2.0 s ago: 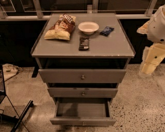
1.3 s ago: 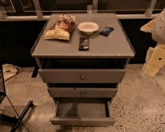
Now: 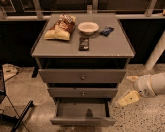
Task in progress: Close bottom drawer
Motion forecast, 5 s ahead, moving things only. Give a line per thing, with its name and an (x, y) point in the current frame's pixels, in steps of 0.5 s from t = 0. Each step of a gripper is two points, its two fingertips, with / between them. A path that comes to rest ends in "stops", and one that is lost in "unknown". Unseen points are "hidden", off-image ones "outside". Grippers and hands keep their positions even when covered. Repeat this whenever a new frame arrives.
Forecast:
robot gripper with yellow fingers: (116, 105)/(126, 78) (115, 98)/(120, 84) (116, 92)/(117, 90) (116, 91)/(117, 90) (116, 96)/(116, 94) (114, 104)/(114, 102) (111, 112)/(112, 110) (110, 114)/(111, 112) (112, 116)/(112, 114) (114, 119)/(115, 117) (116, 122)/(117, 120)

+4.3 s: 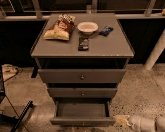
robot gripper with yellow fingers: (114, 118)/(114, 117) (115, 121)/(116, 119) (117, 124)/(118, 122) (118, 126)/(119, 124) (117, 125)/(117, 123) (115, 123)/(116, 122) (114, 123)/(115, 121) (113, 122)/(114, 121) (112, 122)/(113, 121) stops

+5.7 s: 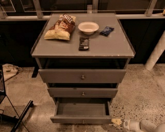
gray wooden drawer with knob: (83, 110) (83, 110) (83, 109) (83, 108) (83, 106) (83, 105) (83, 104) (83, 103) (83, 102) (83, 101) (83, 100)
robot gripper with yellow fingers: (111, 121)/(112, 119) (111, 121)/(112, 119) (111, 121)/(111, 119) (110, 120)/(110, 118) (108, 117)/(109, 116) (108, 116)/(108, 115) (106, 114)/(106, 112) (103, 111)/(104, 109) (103, 109)/(103, 107) (102, 107)/(102, 105) (102, 105)/(102, 104)

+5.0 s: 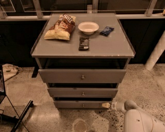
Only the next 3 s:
robot gripper with yellow fingers: (102, 105)/(102, 104) (102, 105)/(102, 104) (104, 110)/(104, 108) (108, 114)/(108, 112) (108, 114)/(109, 113) (107, 113)/(109, 112) (105, 113)/(109, 112)

